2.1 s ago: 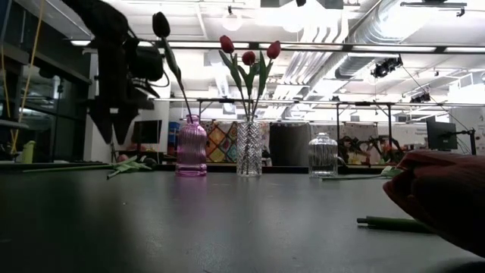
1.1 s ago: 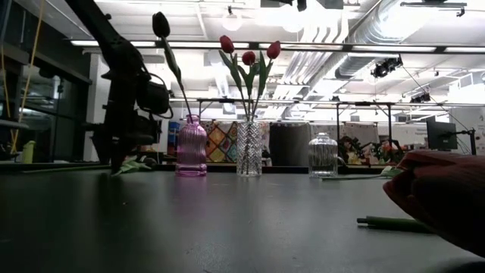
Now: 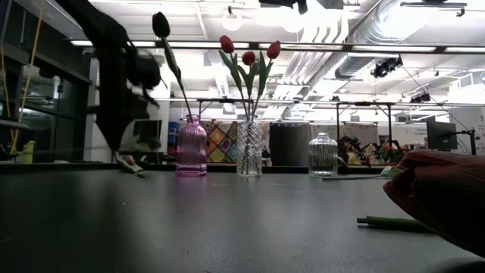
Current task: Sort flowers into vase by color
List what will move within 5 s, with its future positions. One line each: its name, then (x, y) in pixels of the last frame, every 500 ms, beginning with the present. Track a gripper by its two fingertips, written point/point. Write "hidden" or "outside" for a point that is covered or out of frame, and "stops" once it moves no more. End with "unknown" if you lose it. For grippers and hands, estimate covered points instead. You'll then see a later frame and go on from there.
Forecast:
black tulip: (108, 146) (147, 51) (188, 43) (192, 41) (191, 48) (193, 56) (198, 88) stops
robot's left gripper: (112, 148)/(112, 148) (158, 56)/(158, 56) (196, 45)/(196, 45) (197, 40)/(197, 40) (195, 54)/(195, 54) (197, 57)/(198, 56) (195, 63)/(199, 55) (174, 30)/(179, 18) outside outside outside
robot's right gripper: outside outside outside outside outside outside outside/(259, 0) outside/(268, 17) (311, 28)/(314, 51) (474, 46)/(469, 86) outside

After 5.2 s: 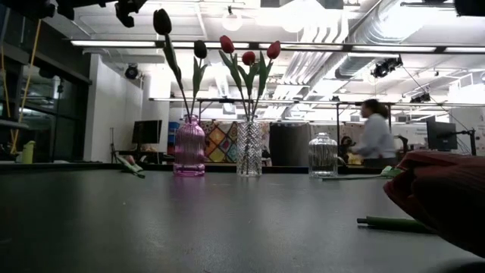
black tulip: hidden hidden hidden hidden hidden hidden hidden (466, 217) (457, 201) (447, 191) (443, 193)
red tulip: (451, 199) (451, 199) (451, 199) (451, 199) (451, 199) (451, 199) (452, 199) (455, 198) (459, 198) stops
robot's right gripper: outside outside outside outside outside outside outside outside outside outside (444, 65)/(446, 67)

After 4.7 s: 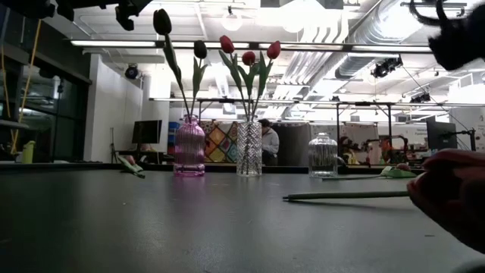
black tulip: (443, 193) (443, 193) (443, 193) (443, 193) (443, 193) (445, 192) (452, 171) (412, 105) (339, 86) (313, 80) (293, 68)
black tulip: (175, 70) (175, 70) (175, 70) (175, 70) (175, 70) (175, 70) (175, 70) (179, 69) (185, 67) stops
robot's left gripper: outside outside outside outside outside outside (182, 0)/outside (222, 31)/(224, 18) (236, 15)/outside outside outside
robot's right gripper: outside outside/(391, 17) (479, 36)/(389, 62) (454, 110)/(382, 117) outside/(478, 140) outside outside (436, 99)/(436, 99) (339, 93)/(339, 93) (324, 91)/(324, 91) (296, 80)/(296, 80)

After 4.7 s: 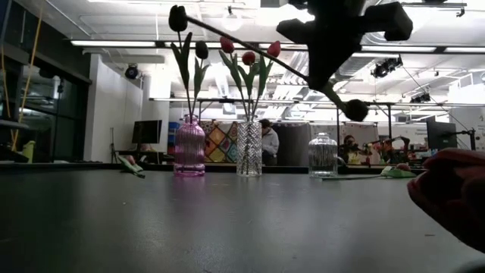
black tulip: (303, 77) (287, 62) (273, 48) (271, 38) (272, 32) (263, 31) (248, 36) (237, 42) (214, 12) (198, 73) (185, 159)
robot's left gripper: outside (228, 2)/outside (241, 14)/outside (245, 26)/outside (245, 26)/outside (250, 42)/(256, 19) (252, 33)/(252, 33) (241, 41)/(241, 41) (240, 19)/(240, 19) outside outside
robot's right gripper: (314, 88)/(314, 88) (286, 70)/(286, 70) (277, 58)/(277, 58) (275, 46)/(275, 46) (275, 41)/(275, 41) (271, 38)/(271, 38) (269, 38)/(268, 38) (273, 40)/(263, 32) outside outside outside

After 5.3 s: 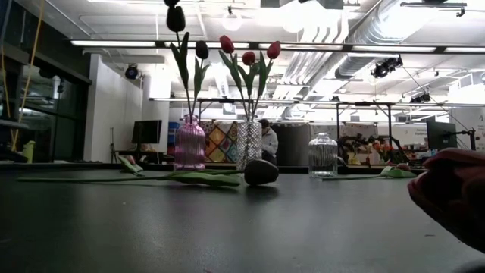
black tulip: (182, 177) (182, 177) (182, 177) (182, 177) (182, 177) (182, 178) (190, 153) (227, 42) (227, 6) (209, 19) (191, 32)
robot's left gripper: outside outside outside (153, 104)/(135, 95) (177, 153)/(171, 155) (170, 177)/(165, 180) (167, 175)/(167, 175) (243, 26)/(243, 26) outside outside (194, 19)/(194, 19)
robot's right gripper: outside/(300, 2) (299, 9)/(302, 19) (305, 22)/(308, 29) (309, 26)/(310, 33) (312, 27)/(314, 35) (311, 27)/(314, 35) (310, 26)/(314, 35) (309, 27)/(312, 34) (307, 29)/(312, 35) (304, 27)/(311, 35) (294, 18)/(303, 29)

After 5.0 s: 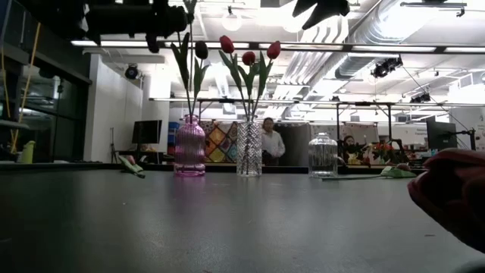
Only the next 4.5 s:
black tulip: (191, 32) (199, 46) (197, 52) (198, 54) (200, 61) (201, 69) (204, 74) (206, 78) stops
robot's left gripper: (194, 19)/(194, 19) (204, 42)/(204, 42) (200, 46)/(200, 46) (202, 48)/(202, 48) (203, 53)/(204, 53) (198, 54)/(202, 47) (167, 23)/(172, 11) (143, 97)/(158, 92) (122, 150)/(137, 150) (122, 169)/(135, 169)
robot's right gripper: (294, 18)/(303, 29) (292, 17)/(302, 27) (292, 17)/(302, 27) (292, 17)/(302, 27) (292, 17)/(302, 28) (292, 17)/(302, 28) (292, 17)/(302, 28) (285, 31)/(295, 40) (284, 41)/(292, 47) (286, 43)/(292, 48)

